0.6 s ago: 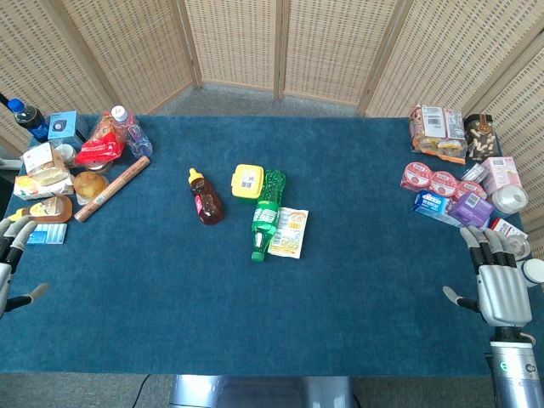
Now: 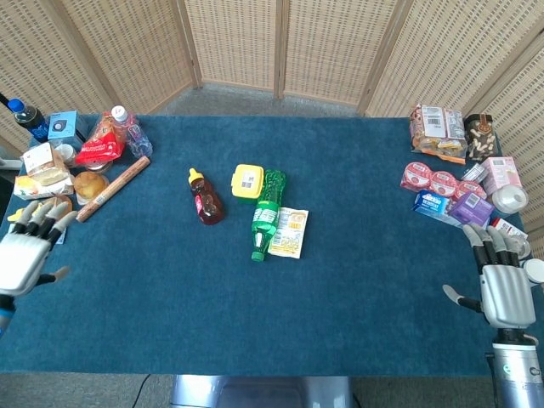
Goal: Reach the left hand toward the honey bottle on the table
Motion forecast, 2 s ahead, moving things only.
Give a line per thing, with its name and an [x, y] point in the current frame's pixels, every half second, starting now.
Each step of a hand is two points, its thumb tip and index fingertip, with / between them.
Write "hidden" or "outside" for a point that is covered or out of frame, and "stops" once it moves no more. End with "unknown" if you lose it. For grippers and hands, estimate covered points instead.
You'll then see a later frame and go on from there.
left robot hand: [68, 269]/[76, 212] [128, 228]/[153, 182] [162, 219]/[192, 176] [186, 214]/[214, 177] [197, 214]/[214, 189]
right robot hand: [445, 287]/[465, 226] [444, 286]/[467, 224] [445, 285]/[470, 223] [447, 285]/[473, 223] [448, 286]/[476, 223]

